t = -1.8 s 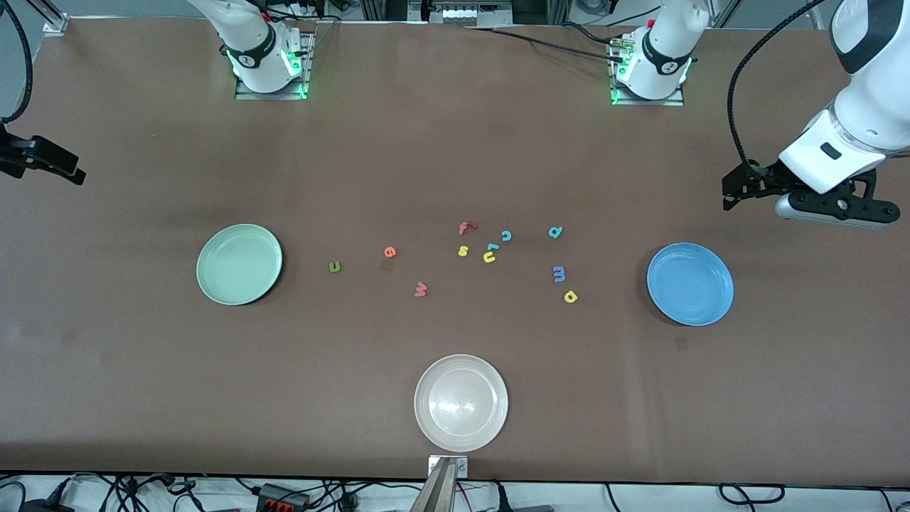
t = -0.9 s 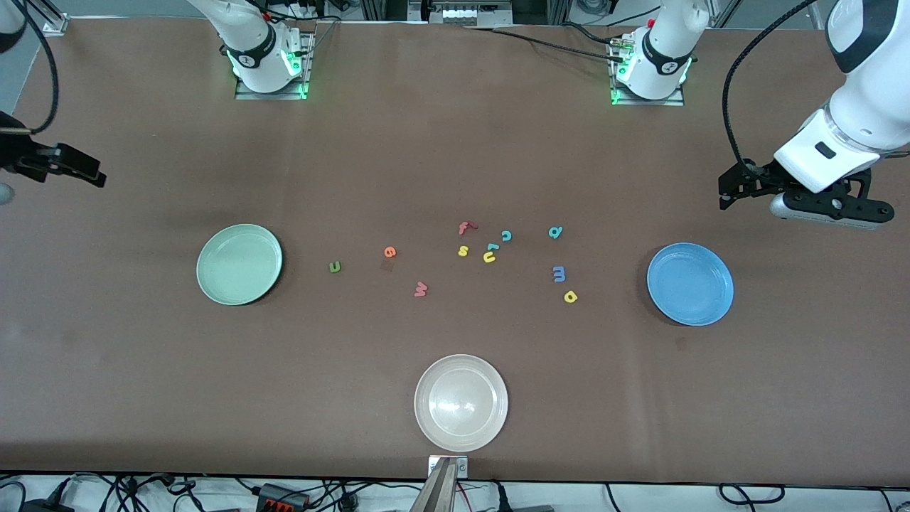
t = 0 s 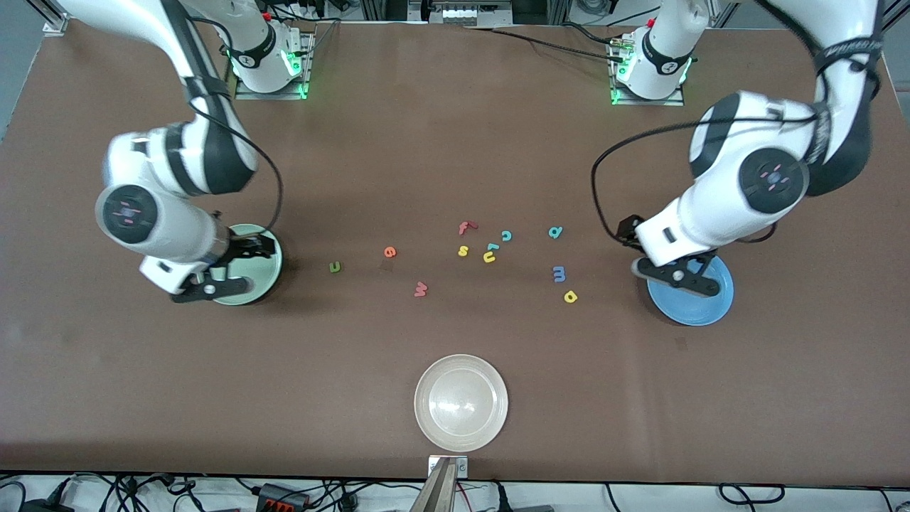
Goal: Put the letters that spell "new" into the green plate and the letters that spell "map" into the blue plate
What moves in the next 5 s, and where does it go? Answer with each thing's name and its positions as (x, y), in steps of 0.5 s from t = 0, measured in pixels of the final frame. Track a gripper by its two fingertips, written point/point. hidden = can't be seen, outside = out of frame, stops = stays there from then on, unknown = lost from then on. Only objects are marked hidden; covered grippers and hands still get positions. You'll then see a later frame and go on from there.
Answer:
green letter n: (334, 266) hidden hidden hidden hidden hidden hidden hidden (246, 260) stops
robot's left gripper: (626, 242)/(672, 257) (580, 261)/(622, 263) (559, 272)/(597, 274) (543, 272)/(580, 275) (543, 273)/(578, 276) (554, 275)/(565, 275) (566, 276)/(576, 276) (649, 280)/(662, 280) (681, 286)/(692, 287) (662, 291)/(696, 296) (600, 284)/(639, 298)
robot's right gripper: (223, 261)/(267, 255) (296, 271)/(334, 265) (321, 268)/(351, 266) (326, 267)/(349, 266) (331, 269)/(341, 269) (238, 267)/(249, 266) (234, 256)/(245, 256) (232, 264)/(258, 264) (311, 261)/(348, 257) (344, 257)/(372, 253) (367, 256)/(393, 252)

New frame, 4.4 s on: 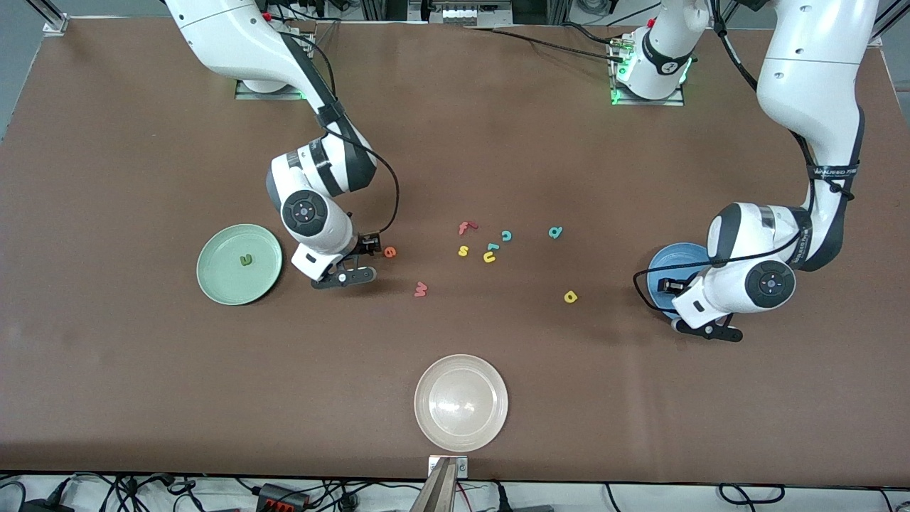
orange letter e: (390, 252) hidden hidden hidden hidden hidden hidden hidden hidden (263, 257) (263, 257)
yellow letter a: (570, 296) hidden hidden hidden hidden hidden hidden hidden (665, 273) stops
robot's left gripper: (665, 289)/(696, 294) (610, 286)/(649, 298) (570, 280)/(598, 302) (558, 286)/(578, 305) (567, 295)/(575, 303) (632, 292)/(641, 298) (669, 269)/(679, 274) (652, 259)/(680, 271) (574, 232)/(612, 234) (549, 227)/(584, 235) (546, 228)/(574, 236)
robot's right gripper: (341, 257)/(369, 252) (366, 256)/(393, 252) (375, 255)/(400, 251) (382, 256)/(393, 254) (333, 264)/(344, 263) (249, 263)/(261, 263) (251, 258)/(263, 258) (251, 275)/(290, 273) (328, 282)/(364, 278) (384, 283)/(413, 287) (407, 283)/(431, 288)

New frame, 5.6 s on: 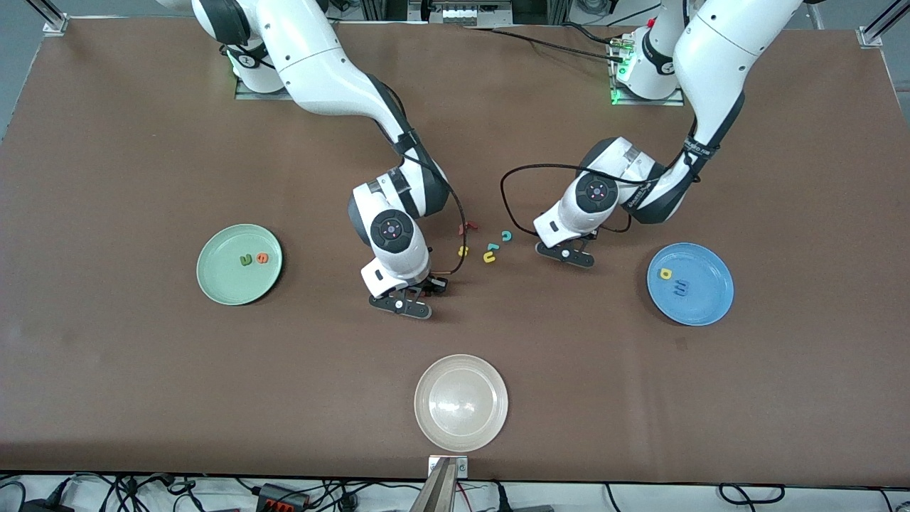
robot's left gripper: (556, 233)/(566, 236) (618, 257)/(629, 259) (684, 266)/(696, 269) (687, 271)/(713, 278) (700, 273)/(746, 285) (733, 245)/(787, 257) (740, 235)/(793, 240) (744, 221)/(799, 224) (735, 216)/(789, 219) stops
robot's right gripper: (412, 288)/(429, 292) (414, 291)/(425, 293) (330, 289)/(342, 291) (207, 269)/(220, 269) (214, 267)/(225, 267) (214, 268)/(229, 267) (178, 255)/(222, 256) (145, 251)/(195, 253) (53, 229)/(108, 235) outside/(41, 209) (5, 192)/(65, 197)

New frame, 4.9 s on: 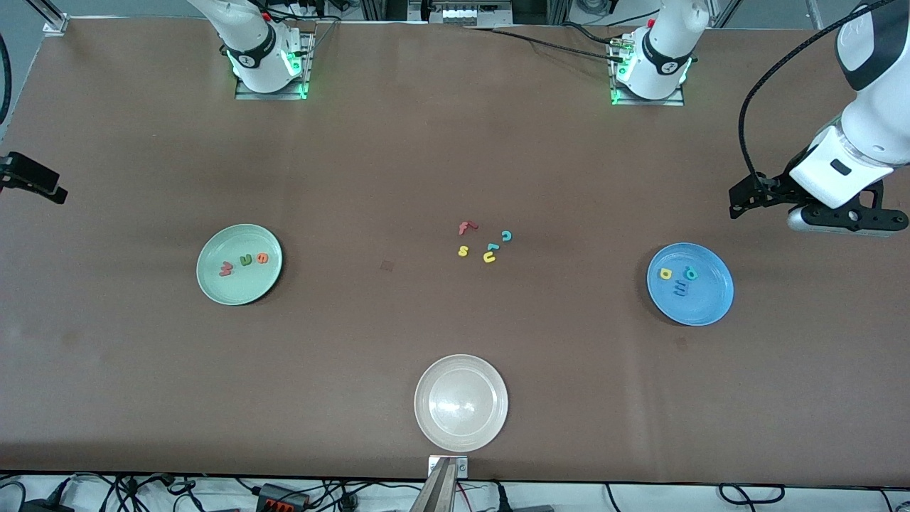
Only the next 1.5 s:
robot's right gripper: (1, 194)/(62, 199) (13, 181)/(72, 185) stops

